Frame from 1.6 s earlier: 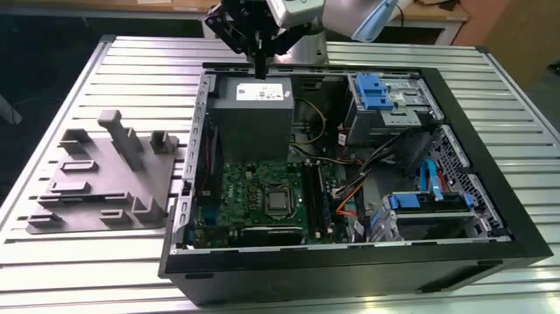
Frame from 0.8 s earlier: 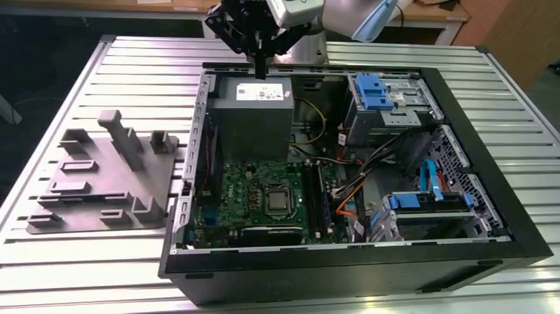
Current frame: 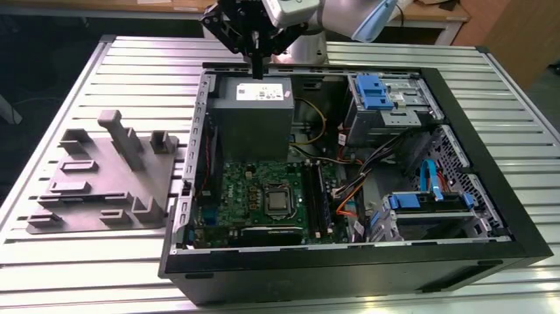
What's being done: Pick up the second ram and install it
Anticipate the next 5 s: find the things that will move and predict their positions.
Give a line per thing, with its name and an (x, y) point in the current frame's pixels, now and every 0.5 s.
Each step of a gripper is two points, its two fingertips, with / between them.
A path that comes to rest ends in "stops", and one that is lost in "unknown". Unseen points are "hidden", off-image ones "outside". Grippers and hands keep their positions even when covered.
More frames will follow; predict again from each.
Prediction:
gripper: (261, 82)/(260, 82) (250, 82)/(250, 82) (245, 82)/(244, 82) (240, 82)/(240, 82) (236, 82)/(236, 82) (231, 82)/(231, 82) (225, 83)/(225, 83) (217, 83)/(217, 83) (208, 83)/(208, 83) (199, 83)/(199, 83) (190, 83)/(190, 83)

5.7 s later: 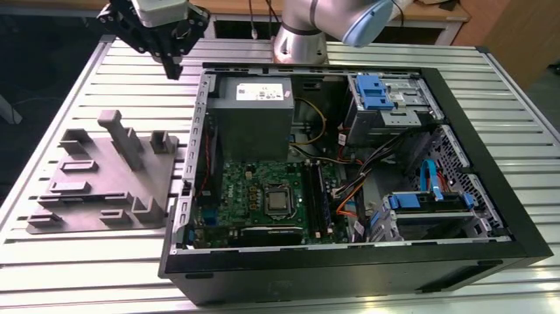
gripper: (178, 83)/(177, 83) (171, 83)/(171, 83) (163, 83)/(163, 83) (156, 84)/(156, 84) (147, 85)/(147, 85) (136, 90)/(135, 90) (125, 93)/(124, 93) (114, 97)/(114, 97) (104, 100)/(104, 100) (98, 102)/(98, 102) (92, 104)/(92, 104)

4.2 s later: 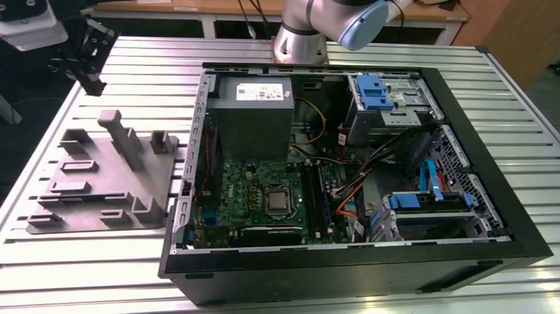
gripper: (101, 101)/(101, 101) (95, 103)/(95, 103) (89, 105)/(89, 105) (81, 110)/(81, 110) (76, 117)/(76, 117) (74, 127)/(73, 127) (73, 134)/(73, 134) (73, 140)/(73, 140) (73, 146)/(73, 146) (74, 151)/(74, 151) (76, 155)/(76, 155)

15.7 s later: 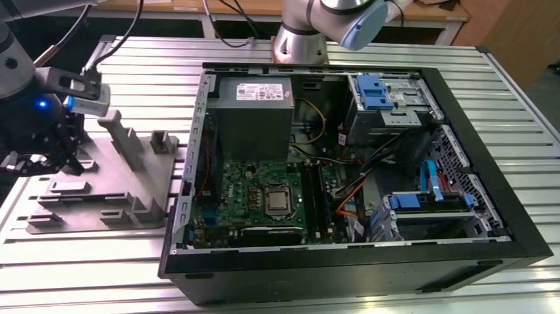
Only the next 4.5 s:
gripper: (82, 179)/(82, 179) (82, 179)/(82, 180) (82, 180)/(82, 180) (82, 181)/(82, 181) (82, 181)/(82, 181) (81, 183)/(81, 183) (82, 187)/(82, 187) (81, 191)/(81, 191) stops

